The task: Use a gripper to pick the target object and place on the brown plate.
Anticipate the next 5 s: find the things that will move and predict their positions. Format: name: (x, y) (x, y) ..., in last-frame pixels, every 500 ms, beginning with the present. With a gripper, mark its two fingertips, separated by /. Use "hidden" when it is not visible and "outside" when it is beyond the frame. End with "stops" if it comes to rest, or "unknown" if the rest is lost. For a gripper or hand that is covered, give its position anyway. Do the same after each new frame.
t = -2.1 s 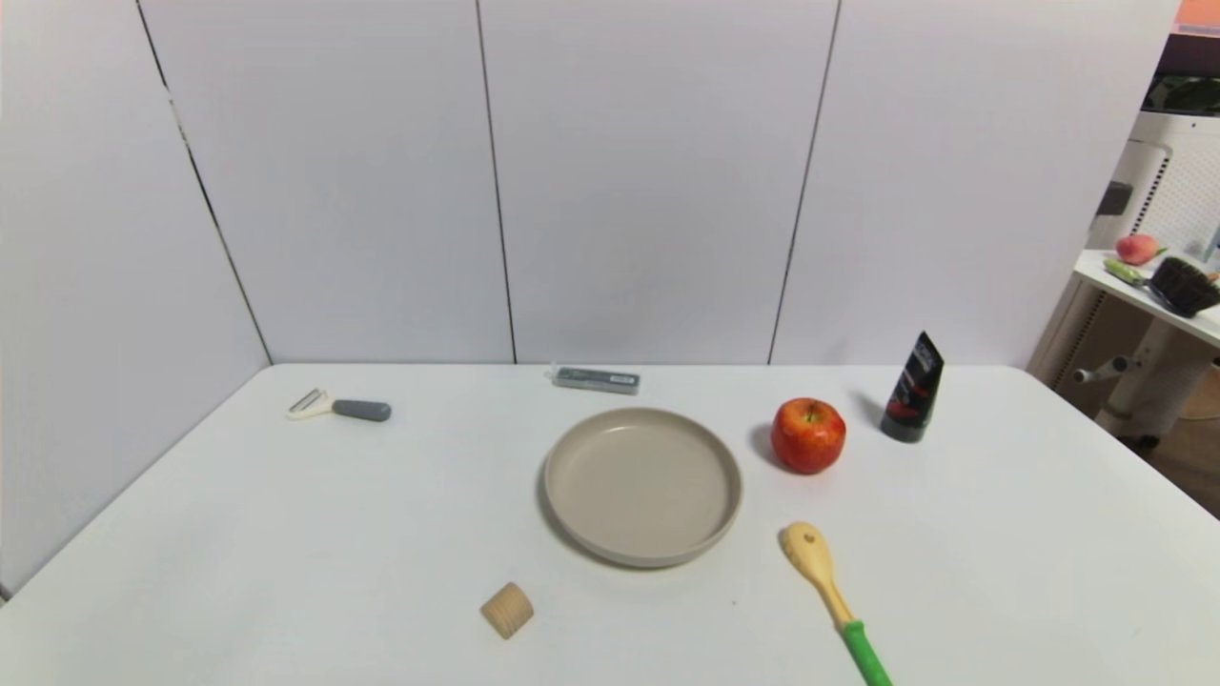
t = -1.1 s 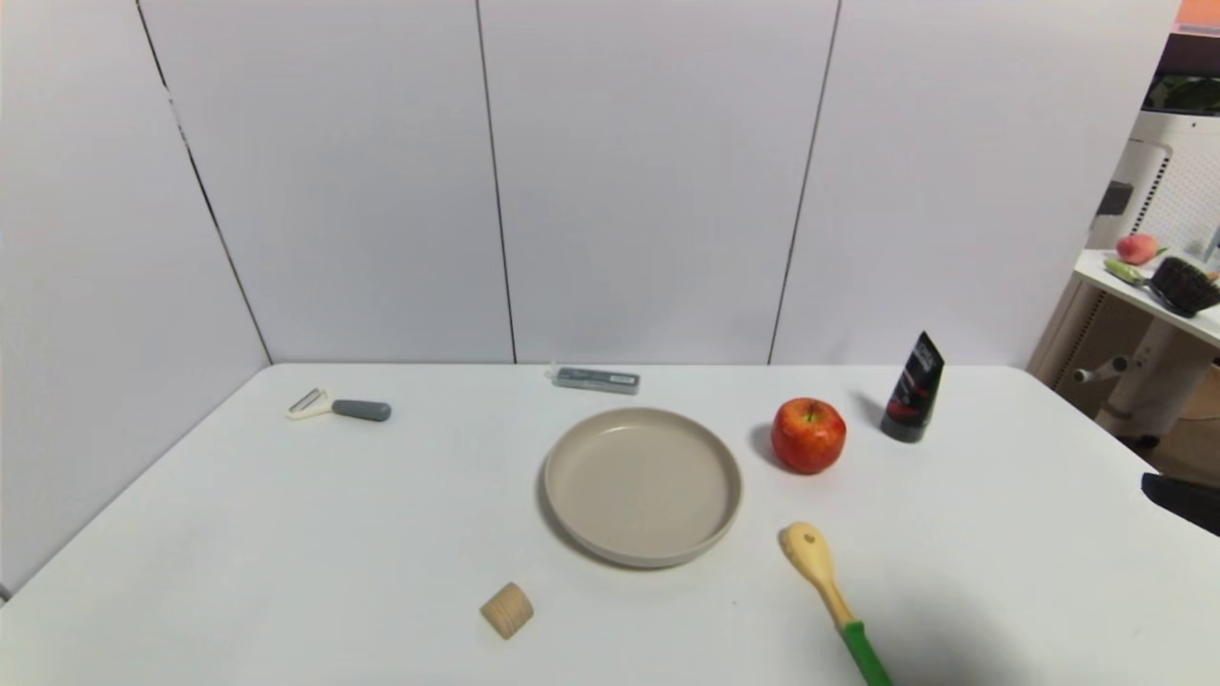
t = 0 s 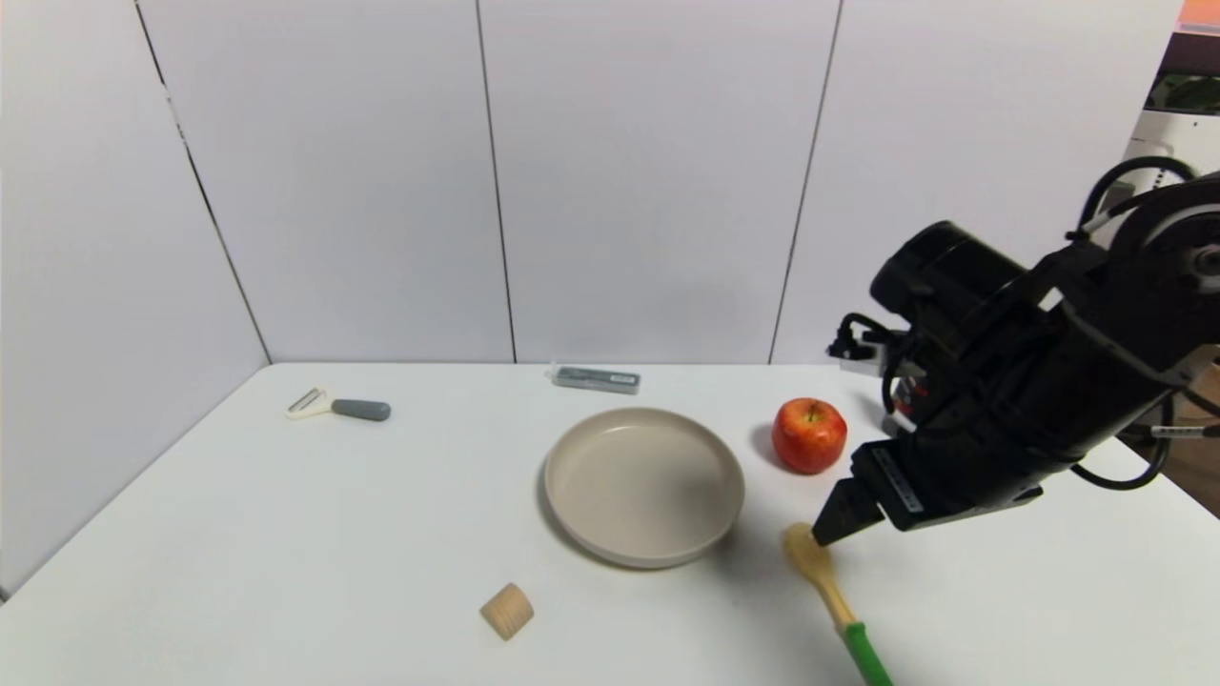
robot's right gripper: (818, 522)/(914, 498) (789, 557)/(882, 528) (778, 578)/(875, 550) (782, 581)/(879, 555) (780, 578)/(877, 553) (777, 580)/(876, 556) (798, 612)/(901, 584) (778, 628)/(880, 602) (793, 622)/(897, 599) (797, 610)/(901, 589) (803, 620)/(907, 597)

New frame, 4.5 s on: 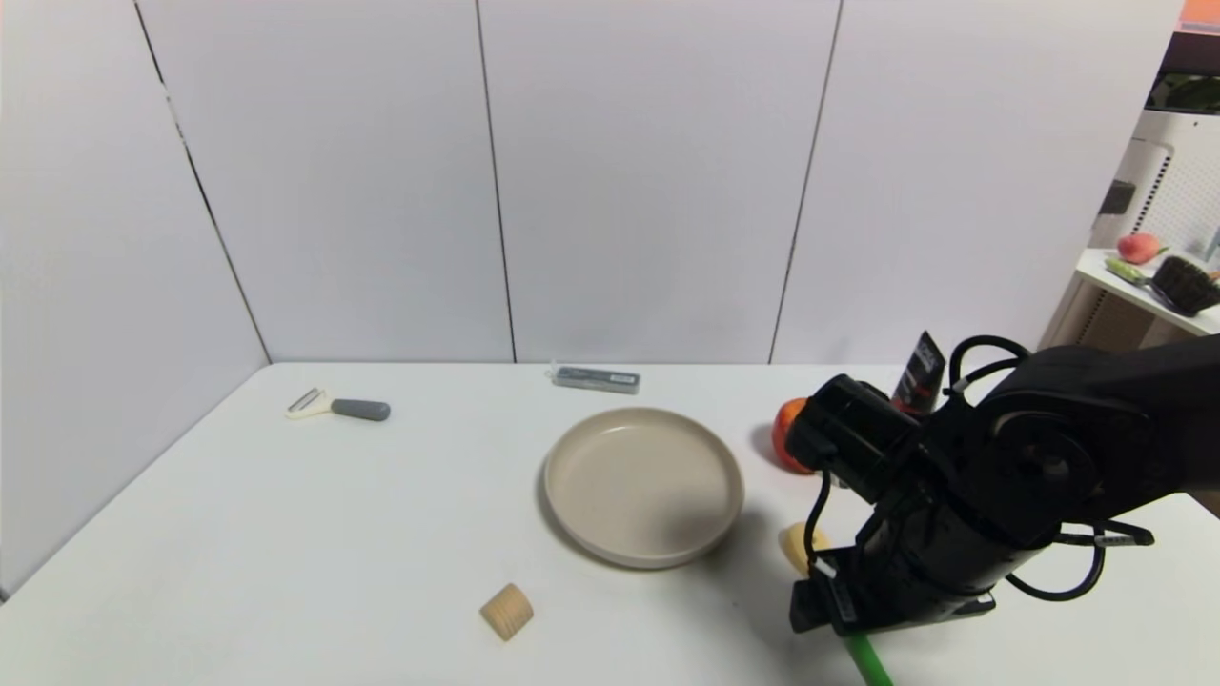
wooden spoon with green handle: (837, 608) (840, 606) (843, 605) (825, 585) (767, 528) (709, 471) (657, 459) (633, 490) stops
robot's right gripper: (797, 610)/(901, 589) (802, 618)/(907, 596) (833, 623)/(887, 611) (851, 615)/(860, 613) (816, 529)/(824, 527) (697, 416)/(705, 415) (652, 447)/(688, 437) (662, 440)/(733, 421) (985, 432)/(1095, 413) (1216, 637)/outside outside

